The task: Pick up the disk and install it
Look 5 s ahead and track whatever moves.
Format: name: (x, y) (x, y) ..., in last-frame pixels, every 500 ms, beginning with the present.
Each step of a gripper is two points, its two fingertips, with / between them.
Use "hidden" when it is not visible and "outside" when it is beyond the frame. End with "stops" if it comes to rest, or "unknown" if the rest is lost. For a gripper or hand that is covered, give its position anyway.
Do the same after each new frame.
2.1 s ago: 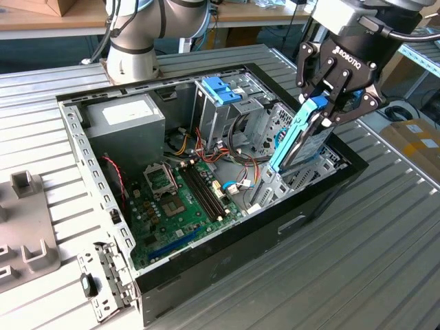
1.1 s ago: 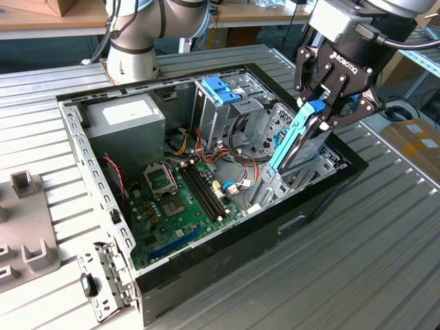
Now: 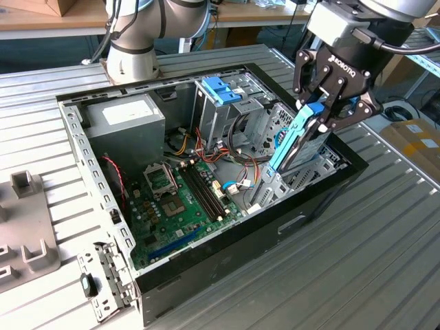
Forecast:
hard disk in blue caddy: (309, 137) (308, 138) (308, 139) (307, 140) (307, 141) (306, 142) (305, 143) (305, 144) stops
black Robotiq gripper: (295, 120)/(310, 140) (294, 122)/(309, 141) (294, 123)/(308, 142) (293, 124)/(307, 143) (292, 126)/(307, 144) (292, 127)/(306, 146) (291, 128)/(305, 147) (290, 130)/(304, 148) (290, 131)/(303, 150) stops

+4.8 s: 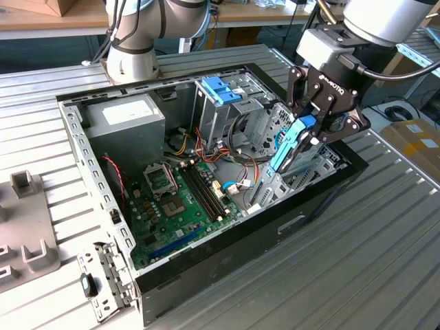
hard disk in blue caddy: (303, 146) (302, 148) (302, 149) (302, 149) (295, 160) (283, 179) stops
black Robotiq gripper: (289, 133)/(302, 151) (288, 134)/(302, 152) (288, 135)/(302, 153) (288, 135)/(302, 153) (287, 133)/(303, 153) (284, 130)/(306, 153) (291, 137)/(298, 144) (297, 138)/(301, 142) (302, 138)/(305, 141) (308, 136)/(311, 139) (312, 134)/(315, 138)

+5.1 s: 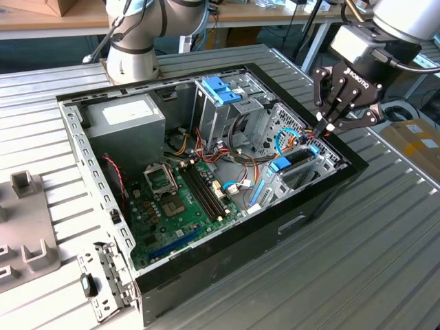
black Robotiq gripper: (313, 134)/(316, 138) (313, 134)/(317, 138) (313, 134)/(317, 138) (313, 134)/(317, 138) (312, 131)/(320, 139) (310, 128)/(323, 141) (311, 127)/(325, 141) (313, 126)/(327, 140) (315, 126)/(329, 140) stops

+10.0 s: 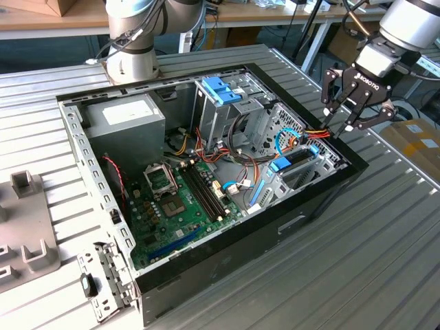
multicoloured power cable: (308, 135) (308, 135) (307, 133) (306, 132) (304, 130) (303, 130) (302, 131) (301, 131) stops
black Robotiq gripper: (321, 127)/(335, 138) (321, 127)/(334, 138) (322, 128)/(333, 137) (324, 129)/(332, 136) (325, 131)/(330, 136) (324, 132)/(329, 136) (323, 132)/(327, 137) (321, 133)/(326, 137) (320, 134)/(324, 138) (317, 134)/(322, 139) (315, 135)/(320, 139)

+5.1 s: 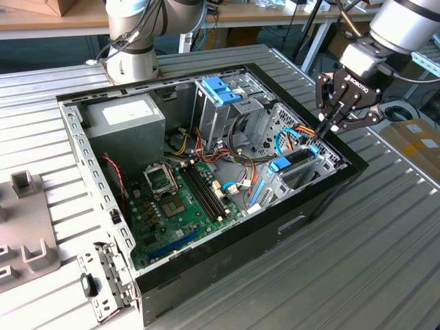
black Robotiq gripper: (315, 135)/(320, 140) (313, 135)/(318, 140) (312, 136)/(317, 140) (311, 137)/(316, 141) (310, 138)/(315, 142) (309, 138)/(314, 143) (308, 139)/(313, 143) stops

